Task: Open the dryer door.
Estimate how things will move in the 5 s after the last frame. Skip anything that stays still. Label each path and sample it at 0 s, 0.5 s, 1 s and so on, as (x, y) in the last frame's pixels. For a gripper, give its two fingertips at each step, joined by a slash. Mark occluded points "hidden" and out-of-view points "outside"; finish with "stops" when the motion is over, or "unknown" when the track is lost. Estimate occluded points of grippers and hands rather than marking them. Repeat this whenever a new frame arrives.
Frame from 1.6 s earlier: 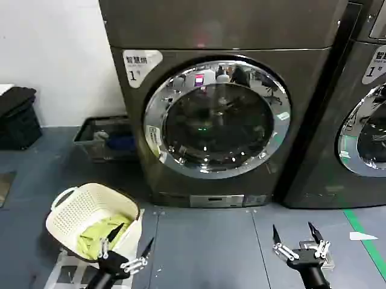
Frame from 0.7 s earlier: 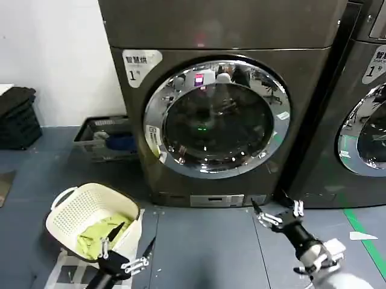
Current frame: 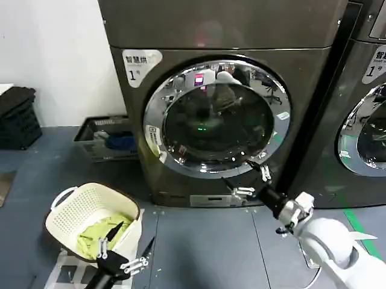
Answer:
round glass dryer door with chrome rim: (217, 119) (217, 119) (217, 119) (217, 119) (217, 119) (217, 119) (216, 120) (214, 122) (211, 129) (211, 139) (212, 149)
left gripper: (124, 221)/(154, 237) (124, 222)/(155, 237) (124, 222)/(155, 238) (123, 223)/(154, 238) (123, 223)/(154, 237) (123, 223)/(154, 237) (123, 222)/(154, 237) (122, 221)/(153, 235) (116, 213)/(146, 226) (104, 192)/(132, 205) (101, 179)/(125, 193)
right gripper: (221, 177)/(245, 160) (200, 167)/(223, 148) (178, 158)/(201, 136) (159, 148)/(181, 130) (147, 146)/(167, 127) (145, 148)/(164, 128) (140, 154)/(160, 132) (136, 163)/(156, 139) (135, 182)/(156, 155) (142, 206)/(159, 173) (154, 235)/(168, 193)

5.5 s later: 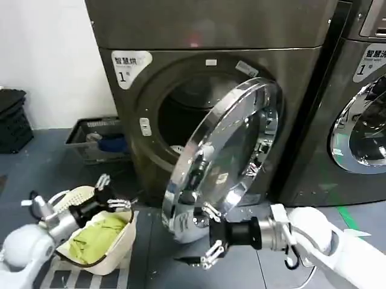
round glass dryer door with chrome rim: (222, 159) (232, 160) (251, 172) (283, 182) (317, 190) (332, 191) (343, 189) (361, 183) (366, 169) (363, 156) (361, 154)
left gripper: (124, 171)/(144, 191) (173, 168)/(184, 202) (213, 172)/(220, 211) (235, 176)/(243, 214) (254, 179)/(262, 215) (274, 176)/(282, 213) (294, 171)/(303, 206) (308, 165)/(319, 198) (309, 159)/(325, 188) (303, 156)/(319, 184) (286, 161)/(302, 191)
right gripper: (174, 259)/(183, 211) (195, 244)/(206, 204) (240, 227)/(255, 193) outside outside outside outside outside outside outside outside

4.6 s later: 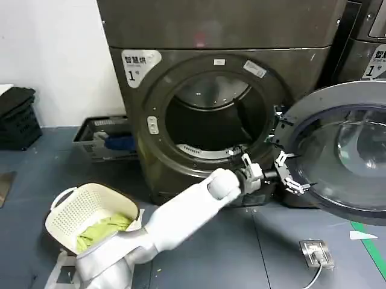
left gripper: (302, 155)/(318, 183) (282, 163)/(298, 193) (263, 171)/(279, 203) (218, 178)/(225, 203) (167, 185)/(163, 200) (116, 191)/(100, 197) (98, 205)/(76, 216) (88, 214)/(61, 230) stops

